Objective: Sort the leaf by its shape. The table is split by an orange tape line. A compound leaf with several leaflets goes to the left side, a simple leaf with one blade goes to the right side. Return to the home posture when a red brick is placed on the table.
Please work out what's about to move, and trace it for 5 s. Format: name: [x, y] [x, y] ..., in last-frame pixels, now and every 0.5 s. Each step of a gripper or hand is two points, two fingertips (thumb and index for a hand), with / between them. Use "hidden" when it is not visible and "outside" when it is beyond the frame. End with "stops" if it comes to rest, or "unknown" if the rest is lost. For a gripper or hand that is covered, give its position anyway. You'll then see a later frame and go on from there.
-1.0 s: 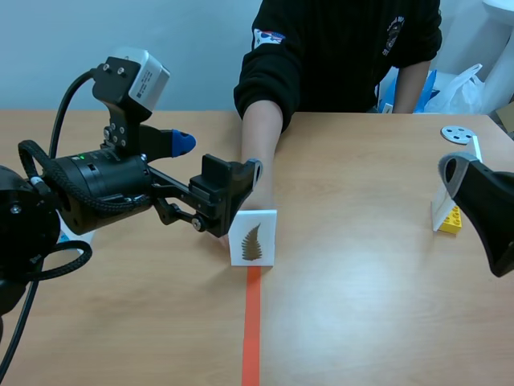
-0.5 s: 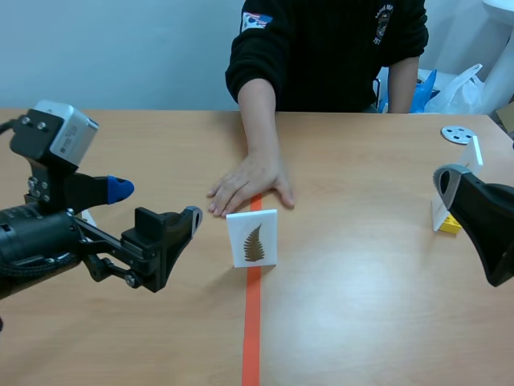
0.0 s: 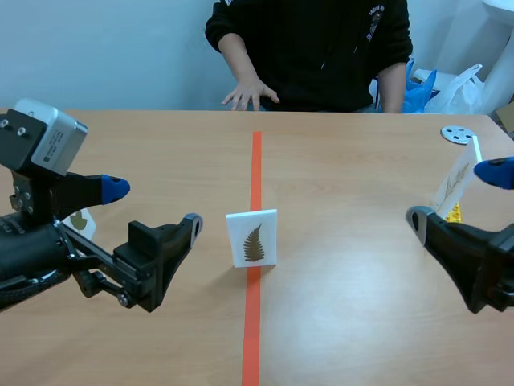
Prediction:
white card with fern leaf: [253, 239] [253, 239] [253, 239] [251, 241] [246, 249] [250, 211] [373, 175] [461, 200] [460, 209] [459, 219] [458, 225]
hand on the left: [278, 101]/[256, 111] [267, 112]/[258, 121] [268, 112]/[258, 121] [269, 112]/[259, 121] [269, 112]/[259, 121] [269, 112]/[260, 121] [270, 112]/[261, 122] outside outside outside outside
robot's left gripper: [132, 191]/[197, 217] [130, 193]/[193, 223] [130, 193]/[194, 223] [130, 193]/[194, 223] [122, 189]/[186, 218] stops
robot's right gripper: [418, 210]/[479, 171] [326, 238]/[374, 197] [249, 242]/[296, 205] [202, 269]/[249, 233] [236, 268]/[249, 258] [247, 222]/[250, 219] [363, 187]/[368, 185] [451, 207]/[456, 207] [450, 207]/[454, 207] [448, 221]/[457, 222] [432, 199]/[484, 203]

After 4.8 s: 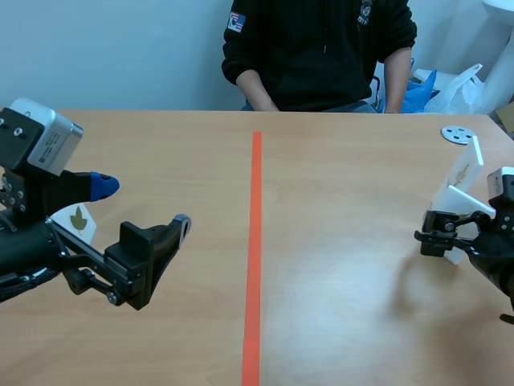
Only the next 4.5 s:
red and green brick flower: hidden hidden hidden hidden [249, 184] [254, 217] [257, 239] stops
hand on the left: outside outside outside outside [283, 194]/[234, 214] [288, 227]/[237, 244] [290, 204]/[240, 224] [287, 129]/[240, 159] [274, 112]/[256, 127] [269, 111]/[259, 122]
robot's left gripper: [122, 189]/[186, 218] [122, 189]/[186, 219] [119, 188]/[183, 219] [110, 207]/[170, 241] stops
robot's right gripper: [431, 214]/[474, 221] [449, 172]/outside [458, 135]/outside [443, 187]/[512, 168] stops

